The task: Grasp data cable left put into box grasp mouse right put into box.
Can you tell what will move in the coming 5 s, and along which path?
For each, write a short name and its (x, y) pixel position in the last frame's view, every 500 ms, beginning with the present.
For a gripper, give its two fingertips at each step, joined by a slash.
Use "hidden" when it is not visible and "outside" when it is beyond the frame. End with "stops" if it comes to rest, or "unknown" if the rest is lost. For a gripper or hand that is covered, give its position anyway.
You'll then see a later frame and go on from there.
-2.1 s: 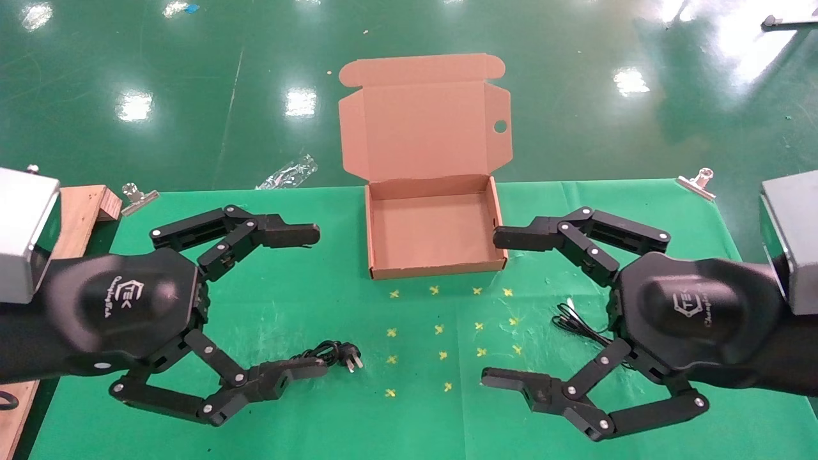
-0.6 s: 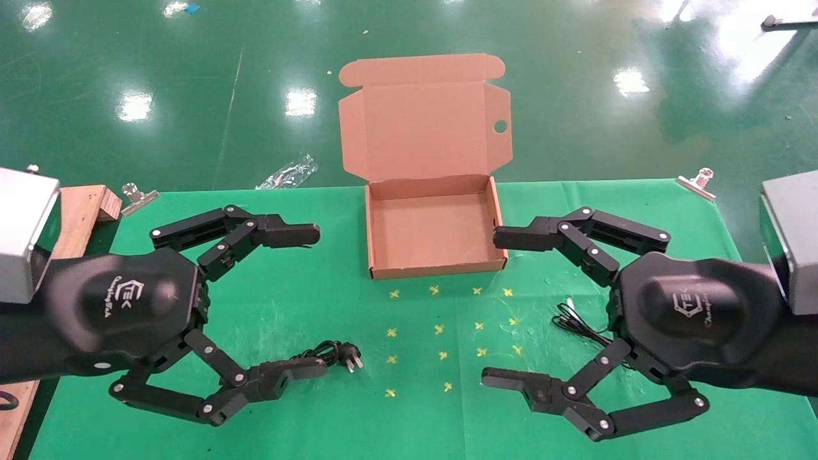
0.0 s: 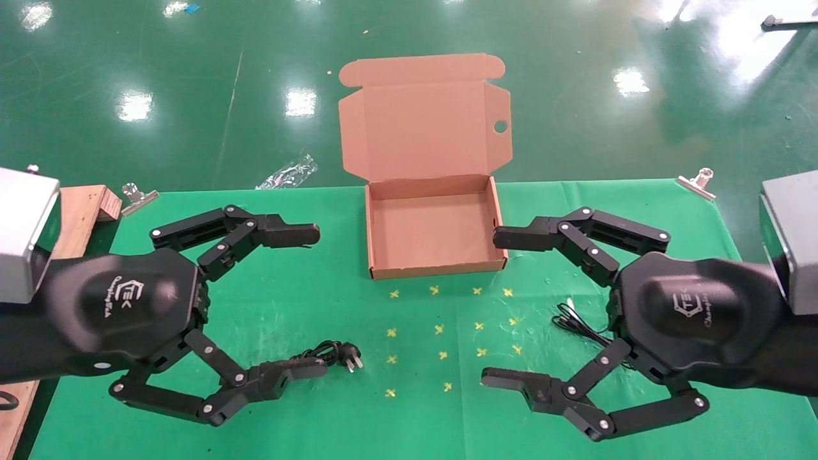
robot's left gripper: (312, 360)/(310, 255) (312, 360)/(309, 255) (312, 361)/(310, 256) (309, 399)/(309, 325) (292, 399)/(288, 344) (295, 396)/(289, 345) (297, 391)/(291, 341) (297, 391)/(291, 341) (297, 391)/(291, 341) (298, 388)/(292, 343) (299, 380)/(295, 351)
robot's right gripper: (512, 353)/(518, 247) (512, 353)/(518, 247) (512, 353)/(518, 248) (539, 386)/(544, 301) (543, 401)/(549, 324) (549, 418)/(555, 342) (596, 412)/(605, 351) (610, 370)/(620, 323) (610, 356)/(621, 312) (608, 355)/(619, 313) (606, 349)/(613, 319)

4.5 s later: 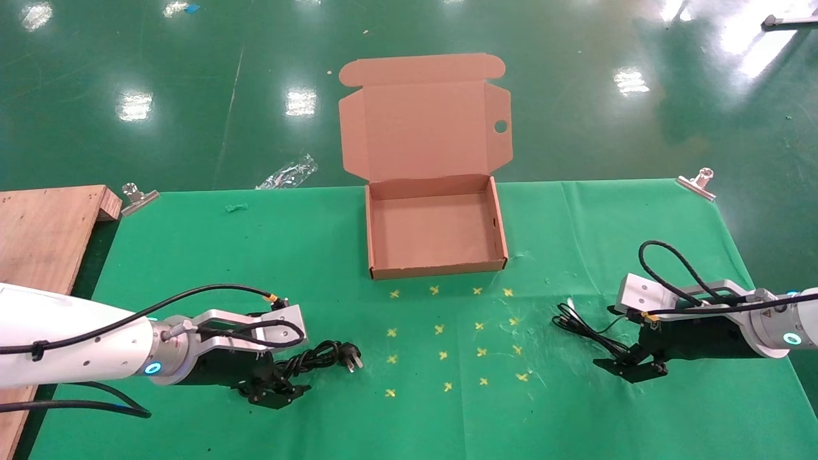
black bundled power cable: (303, 362) (303, 361) (302, 359) (315, 332) (401, 241) (449, 208) (441, 216) stops
black wired mouse: (642, 339) (642, 339) (642, 339) (643, 326) (646, 268) (641, 223) (610, 170) (537, 194) (419, 221) (432, 231) (433, 240)
robot's left gripper: (298, 388)/(292, 343) (299, 380)/(295, 351) (300, 371)/(298, 359) (302, 336)/(300, 325) (399, 242)/(397, 232) (441, 220)/(440, 211) (423, 208)/(420, 194) (313, 168)/(295, 145) (298, 171)/(271, 138) stops
robot's right gripper: (608, 355)/(619, 313) (606, 349)/(613, 319) (605, 340)/(608, 328) (609, 314)/(610, 310) (633, 227)/(635, 224) (661, 194)/(663, 190) (628, 151)/(629, 147) (536, 150)/(537, 146) (434, 180)/(434, 177) (446, 195)/(447, 192) (447, 196)/(450, 188)

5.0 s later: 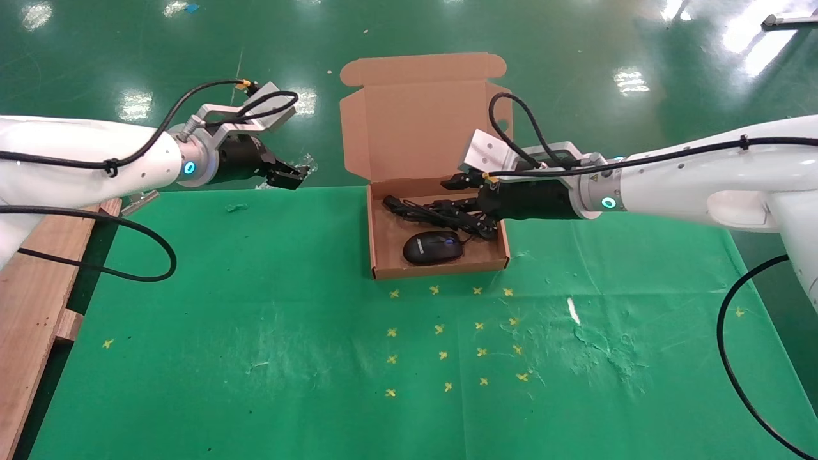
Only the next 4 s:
robot's left gripper: (298, 172)/(268, 136) (299, 172)/(268, 136) (299, 172)/(268, 136) (299, 173)/(269, 137) (315, 211)/(286, 178) (342, 251)/(315, 217) (355, 276)/(332, 231) (336, 321)/(325, 242) (302, 377)/(302, 261)
robot's right gripper: (447, 196)/(450, 188) (445, 203)/(454, 180) (450, 212)/(470, 170) (465, 229)/(489, 173) (489, 281)/(507, 203) (511, 352)/(518, 246) stops

